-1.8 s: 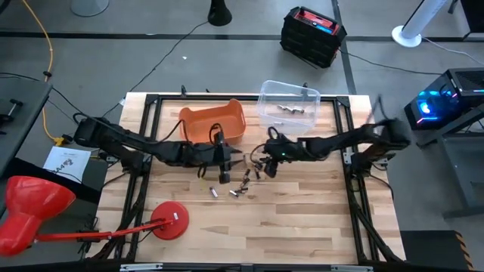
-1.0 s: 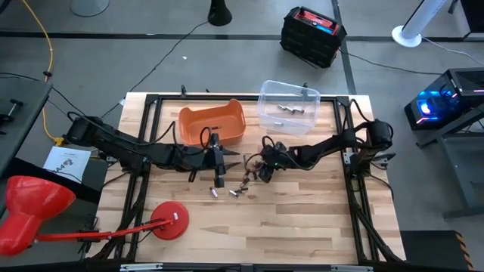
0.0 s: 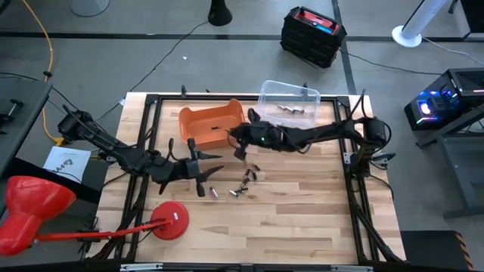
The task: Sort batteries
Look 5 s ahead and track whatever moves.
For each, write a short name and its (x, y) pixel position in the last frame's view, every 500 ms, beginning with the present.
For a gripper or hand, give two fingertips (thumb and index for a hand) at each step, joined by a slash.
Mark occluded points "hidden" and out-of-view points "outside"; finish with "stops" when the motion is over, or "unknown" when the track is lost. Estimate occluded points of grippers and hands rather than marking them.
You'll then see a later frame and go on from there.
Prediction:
orange plastic bin: (213, 124) (213, 124) (222, 138) stops
black battery: (215, 128) (216, 128) hidden hidden (224, 138) (223, 134) stops
robot's right gripper: (230, 131)/(231, 130) (229, 132)/(232, 125) (249, 165)/(251, 156) (238, 150)/(240, 141) (246, 163)/(247, 153) (257, 166)/(261, 158) (256, 167)/(260, 160) (256, 159)/(256, 158) (255, 161)/(256, 157) (256, 164)/(256, 158) (256, 165)/(256, 164)

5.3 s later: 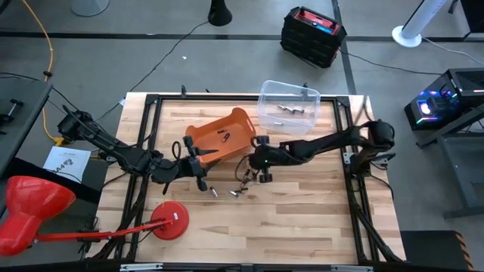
black battery: (251, 159) (243, 147) (235, 134) stops
robot's right gripper: (252, 160)/(251, 159) (235, 138)/(235, 136) (234, 143)/(236, 136) (241, 161)/(242, 154) (254, 164)/(256, 157) (255, 157)/(258, 151) (254, 167)/(257, 161) (254, 171)/(256, 165) stops

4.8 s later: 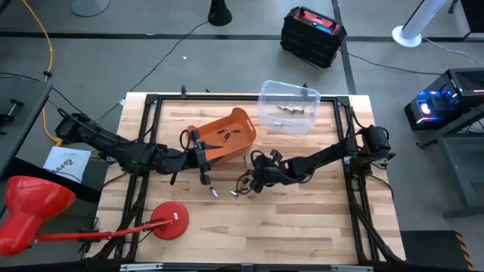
black battery: hidden hidden hidden (243, 153) (237, 132) (237, 130) stops
black battery: (247, 174) (247, 173) (246, 173) (247, 173) (247, 173) (247, 173) (247, 173) (247, 173) hidden hidden (238, 147)
robot's right gripper: (252, 171)/(255, 165) (251, 178)/(254, 173) (255, 169)/(256, 168) (244, 142)/(244, 141) (235, 138)/(236, 136) (235, 139)/(238, 133) (245, 176)/(245, 167) (251, 176)/(248, 167) (250, 180)/(246, 172) (252, 174)/(252, 173) (239, 148)/(239, 146)

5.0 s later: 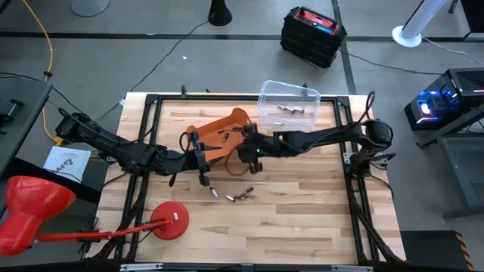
black battery: (238, 147) (235, 129) stops
black battery: (248, 190) (248, 190) (248, 190) (248, 189) (244, 172) (236, 139) (239, 141) (241, 141) hidden hidden hidden
black battery: (244, 196) (244, 196) (244, 196) (244, 196) (243, 195) (243, 193) (244, 190) (243, 184) (238, 162) (233, 141) (233, 135)
robot's right gripper: (239, 148)/(239, 146) (243, 145)/(242, 135) (252, 190)/(248, 181) (252, 195)/(248, 186) (242, 169)/(242, 167) (234, 138)/(234, 133) (241, 175)/(239, 166) (242, 186)/(241, 178) (245, 183)/(245, 181) (234, 139)/(235, 138) (234, 130)/(236, 122)

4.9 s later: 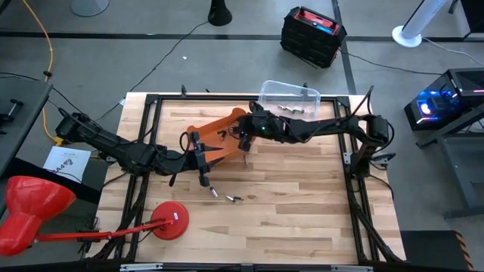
silver battery: (214, 192) (214, 192) hidden hidden hidden (264, 103) (268, 105) (274, 109) (279, 115) (280, 123) (280, 125)
human hand: outside outside outside outside outside (234, 270)/(226, 265) (242, 270)/(235, 265) (247, 270)/(237, 269) outside outside outside
robot's left gripper: (223, 149)/(224, 157) (217, 187)/(215, 194) (213, 190)/(209, 196) (216, 193)/(212, 198) (232, 177)/(232, 179) (266, 127)/(266, 129) (274, 101)/(274, 103) (273, 98)/(274, 105) (247, 130)/(246, 139) (229, 190)/(226, 198) (230, 193)/(227, 201)
robot's right gripper: (233, 128)/(235, 121) (246, 137)/(247, 128) (250, 145)/(251, 136) (252, 146)/(253, 137) (255, 145)/(255, 135) (271, 136)/(272, 124) (275, 135)/(276, 123) (275, 137)/(276, 126) (276, 144)/(276, 133) (272, 151)/(272, 141) (271, 152)/(271, 141)

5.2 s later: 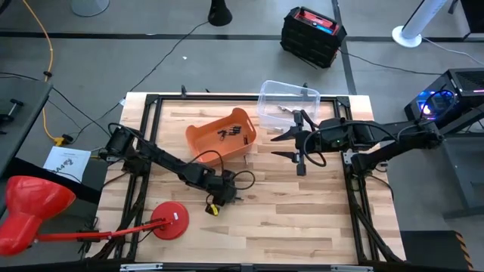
silver battery: hidden (231, 175) (253, 112) (261, 111) (270, 111) (277, 110) stops
robot's left gripper: (232, 197)/(229, 203) (232, 176)/(232, 177) (250, 113)/(250, 114) (273, 102)/(274, 106) (254, 130)/(254, 139) (242, 191)/(238, 200) (241, 192)/(238, 201) (241, 193)/(239, 200) (236, 163)/(236, 165) (219, 133)/(220, 139) (242, 154)/(239, 163)

